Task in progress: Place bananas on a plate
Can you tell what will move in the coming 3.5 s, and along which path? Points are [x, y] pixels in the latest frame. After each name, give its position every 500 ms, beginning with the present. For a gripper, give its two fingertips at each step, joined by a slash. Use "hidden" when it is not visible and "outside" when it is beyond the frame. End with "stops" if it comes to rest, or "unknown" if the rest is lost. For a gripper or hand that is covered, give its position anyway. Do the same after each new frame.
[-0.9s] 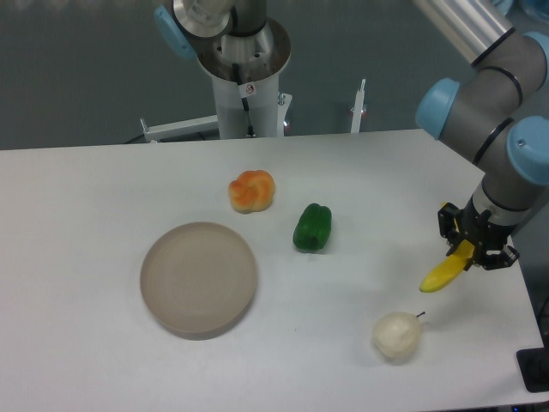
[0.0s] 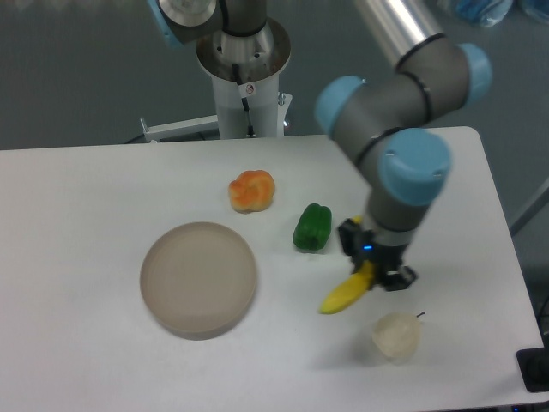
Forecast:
yellow banana: [358, 271] [261, 272] [210, 276] [204, 279] [209, 280] stops
gripper: [366, 277]/[366, 277] [253, 279]/[253, 279] [209, 279]/[209, 279] [207, 282]/[206, 281] [215, 290]/[210, 286] [230, 301]/[193, 273] [369, 273]/[324, 248] [450, 246]/[408, 215]

